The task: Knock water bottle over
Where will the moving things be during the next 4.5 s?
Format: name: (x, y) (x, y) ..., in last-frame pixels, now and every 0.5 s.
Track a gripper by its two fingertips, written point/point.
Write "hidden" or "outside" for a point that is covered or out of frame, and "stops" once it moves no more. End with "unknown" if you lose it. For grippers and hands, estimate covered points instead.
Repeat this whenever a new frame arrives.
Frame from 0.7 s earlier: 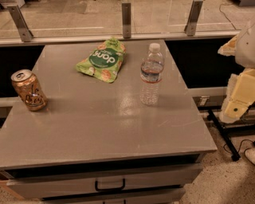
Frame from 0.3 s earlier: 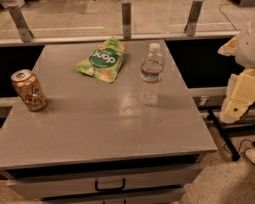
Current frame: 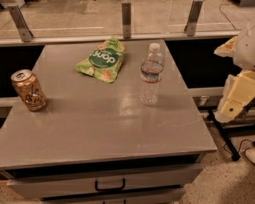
clear plastic water bottle: (151, 75) (151, 75) (151, 75) (151, 75) (145, 76) (130, 83) (102, 102) (107, 103) (104, 102) (101, 102)
white robot gripper with yellow fingers: (215, 52)/(220, 120) (197, 59)/(199, 120) (182, 62)/(181, 118) (169, 65)/(166, 116) (154, 68)/(148, 116) (136, 67)/(128, 115) (115, 60)/(106, 110) (117, 62)/(107, 112) (131, 53)/(124, 105) (143, 45)/(139, 97)

